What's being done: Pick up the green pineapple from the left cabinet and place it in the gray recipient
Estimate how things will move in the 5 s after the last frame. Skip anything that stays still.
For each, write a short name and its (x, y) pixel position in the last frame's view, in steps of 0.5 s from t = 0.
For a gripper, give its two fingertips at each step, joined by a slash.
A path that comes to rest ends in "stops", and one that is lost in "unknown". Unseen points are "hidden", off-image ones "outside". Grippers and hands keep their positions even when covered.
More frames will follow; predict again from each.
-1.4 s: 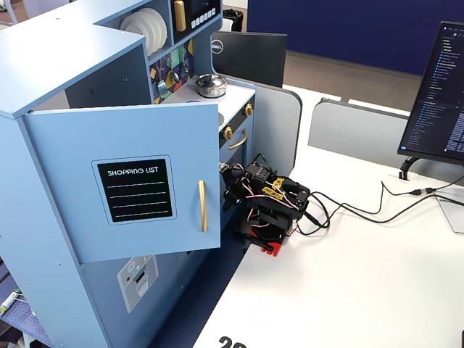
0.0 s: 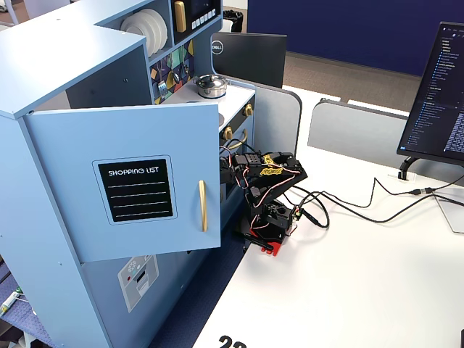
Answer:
black robot gripper: (186, 181)/(188, 175) (173, 184)/(178, 173) (159, 188)/(167, 172) (149, 187)/(155, 176) (148, 185)/(152, 176) (175, 178)/(179, 171) (188, 143)/(192, 136) (173, 119)/(179, 112) (173, 118)/(184, 108) (192, 142)/(200, 135) (207, 190)/(207, 186)

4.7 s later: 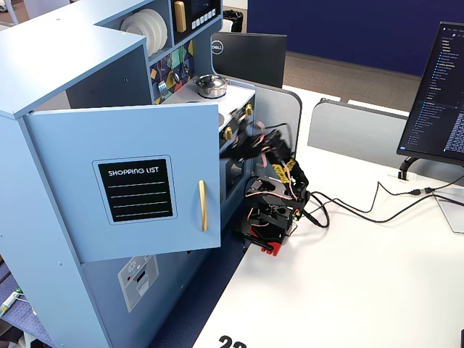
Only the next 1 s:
black robot gripper: (206, 159)/(208, 155) (207, 210)/(206, 207) (216, 216)/(215, 214)

